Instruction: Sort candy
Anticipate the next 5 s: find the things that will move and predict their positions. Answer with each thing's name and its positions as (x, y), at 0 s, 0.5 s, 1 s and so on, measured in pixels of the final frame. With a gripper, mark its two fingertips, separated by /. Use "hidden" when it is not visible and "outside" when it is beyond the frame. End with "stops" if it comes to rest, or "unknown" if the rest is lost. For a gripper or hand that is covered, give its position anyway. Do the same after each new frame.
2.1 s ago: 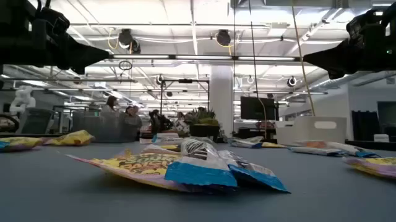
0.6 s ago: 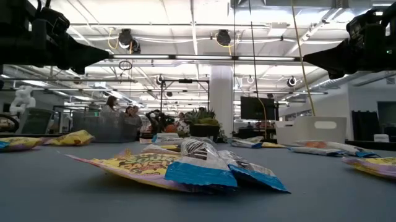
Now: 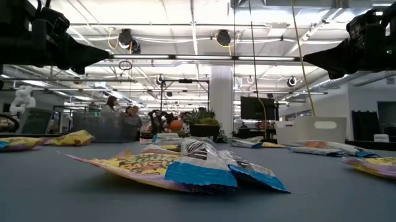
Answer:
silver and blue candy packet: (166, 138) (166, 138) (166, 138) (166, 138) (166, 138) (166, 135) (167, 125) (169, 115) (149, 108) (107, 110) (108, 130)
robot's left gripper: (109, 56)/(108, 56) (109, 46)/(108, 45) (117, 61)/(117, 61) (140, 75)/(140, 75) (156, 105)/(157, 104) (167, 124)/(169, 125) (168, 139)/(170, 141) (169, 133)/(169, 133) (150, 90)/(150, 90) (108, 107)/(108, 107) (104, 115)/(108, 117)

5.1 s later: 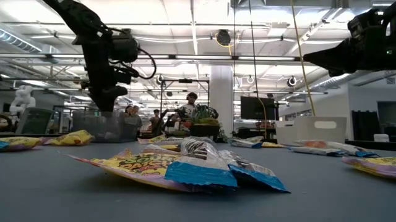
yellow candy packet: (271, 145) (271, 145) (271, 145) (271, 145) (271, 145) (271, 145) (269, 140) (265, 115) (282, 99) (303, 116) hidden
robot's left gripper: (107, 114)/(110, 116) (153, 81)/(153, 81) (164, 74)/(164, 74) (164, 68)/(164, 68) (166, 66)/(166, 66) (166, 66)/(166, 66) (167, 63)/(167, 63) (166, 64)/(166, 64) (166, 65)/(166, 65) stops
robot's right gripper: (304, 57)/(304, 57) (304, 48)/(304, 48) (298, 53)/(298, 53) (281, 83)/(282, 84) (276, 118)/(278, 117) (274, 144)/(276, 141) (277, 145)/(277, 145) (264, 110)/(264, 110) (291, 95)/(291, 95) (306, 122)/(306, 122) (305, 134)/(306, 134)

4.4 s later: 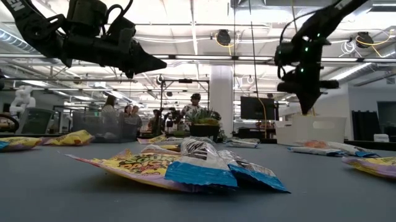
robot's left gripper: (166, 65)/(166, 65) (166, 66)/(166, 66) (169, 71)/(168, 71) (162, 80)/(162, 80) (177, 96)/(177, 96) (179, 99)/(179, 99) stops
robot's right gripper: (305, 116)/(305, 116) (306, 134)/(307, 134) (303, 113)/(307, 112) (273, 91)/(273, 91) (254, 80)/(254, 80) (221, 106)/(224, 108) (202, 136)/(209, 137) (204, 145)/(207, 145) (235, 100)/(236, 101) (385, 51)/(384, 53) outside

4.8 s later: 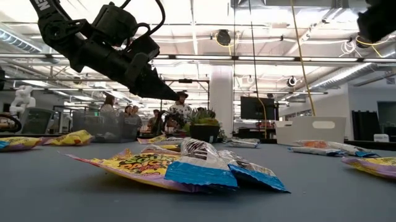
robot's left gripper: (178, 98)/(179, 98) (178, 99)/(178, 99) (177, 98)/(177, 98) (156, 79)/(156, 79) (116, 81)/(116, 81) (93, 90)/(91, 89) (81, 127)/(74, 130) (76, 140)/(71, 144) (95, 123)/(95, 123) (91, 117)/(87, 120) (78, 130)/(78, 134)
robot's right gripper: outside outside outside outside (279, 56)/(279, 56) (256, 64)/(256, 64) (249, 63)/(249, 63) stops

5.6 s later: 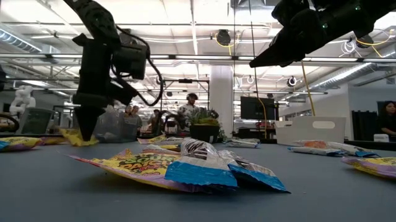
yellow candy packet: (79, 138) (139, 111) (181, 69) (197, 53) (198, 49) (212, 47) (248, 55) (287, 90) (305, 116) hidden hidden
robot's left gripper: (87, 138)/(87, 139) (151, 108)/(151, 107) (191, 59)/(192, 59) (199, 48)/(199, 47) (200, 43)/(200, 42) (197, 42)/(200, 38) (196, 47)/(200, 43) (196, 48)/(199, 43) (196, 49)/(199, 45) (194, 57)/(198, 53) (188, 77)/(190, 76)
robot's right gripper: (250, 65)/(250, 65) (240, 78)/(239, 78) (215, 67)/(220, 71) (197, 42)/(204, 48) (203, 47)/(203, 48) (217, 37)/(217, 37) (255, 48)/(255, 48) (301, 84)/(301, 84) (308, 109)/(308, 109) (304, 110)/(310, 109) (272, 88)/(272, 88)

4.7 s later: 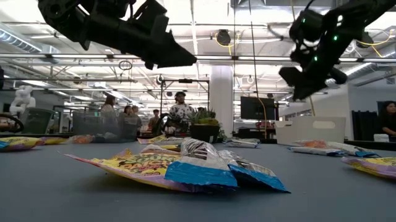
silver and blue candy packet: (171, 142) (171, 142) (171, 142) (171, 142) (170, 140) (173, 135) (173, 130) (173, 134) (173, 140) stops
robot's left gripper: (193, 63)/(196, 60) (182, 89)/(182, 89) (164, 101)/(164, 101) (162, 103)/(162, 103) (162, 105)/(162, 105) (160, 110)/(161, 109) (156, 118)/(152, 121) (165, 107)/(160, 112) (169, 124)/(164, 130) (160, 141)/(157, 148) (164, 142)/(162, 149)
robot's right gripper: (292, 98)/(297, 98) (257, 86)/(257, 87) (217, 95)/(218, 98) (180, 128)/(190, 131) (182, 139)/(186, 140) (182, 128)/(182, 128) (176, 115)/(176, 115) (172, 108)/(172, 108) (169, 105)/(169, 105) (187, 128)/(190, 128) (188, 133)/(193, 132)

